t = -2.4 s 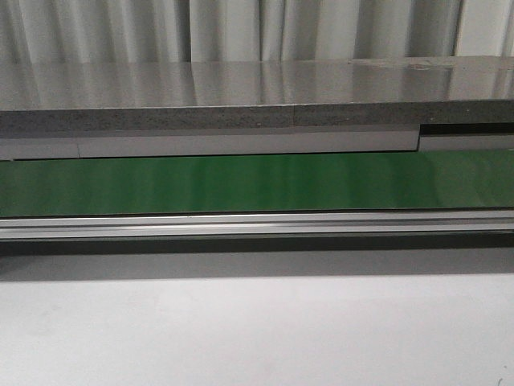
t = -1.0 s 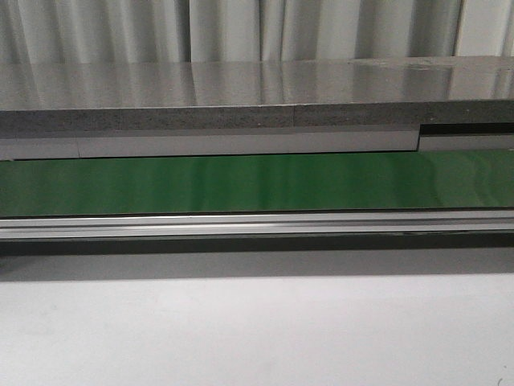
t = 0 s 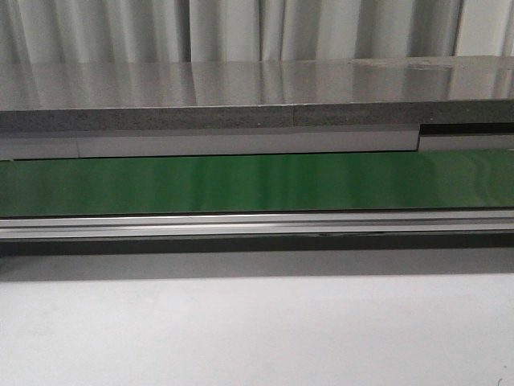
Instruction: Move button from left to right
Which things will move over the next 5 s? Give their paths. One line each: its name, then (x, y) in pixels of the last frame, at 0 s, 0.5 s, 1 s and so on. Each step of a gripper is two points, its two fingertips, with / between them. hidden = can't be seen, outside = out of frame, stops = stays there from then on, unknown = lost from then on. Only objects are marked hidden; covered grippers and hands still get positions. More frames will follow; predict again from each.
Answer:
black push button with yellow cap: hidden hidden hidden (13, 172) (46, 174) (79, 175) (113, 176) (152, 176) (191, 175) (231, 174) (269, 173)

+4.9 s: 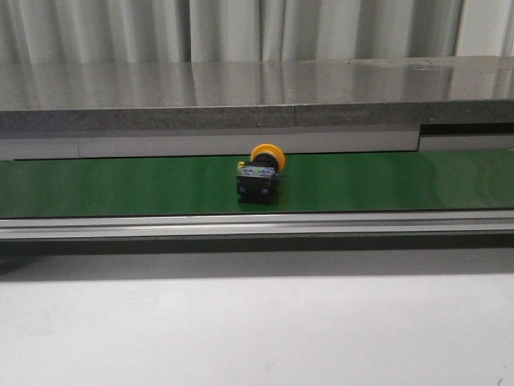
black push button with yellow cap: (260, 173) (298, 172) (336, 171) (375, 171) (418, 170) (456, 170) hidden hidden hidden hidden hidden
robot's right gripper: outside outside outside (497, 90)/outside (429, 122)/(493, 126) (420, 170)/(480, 171) (436, 165)/(472, 165) outside outside outside outside

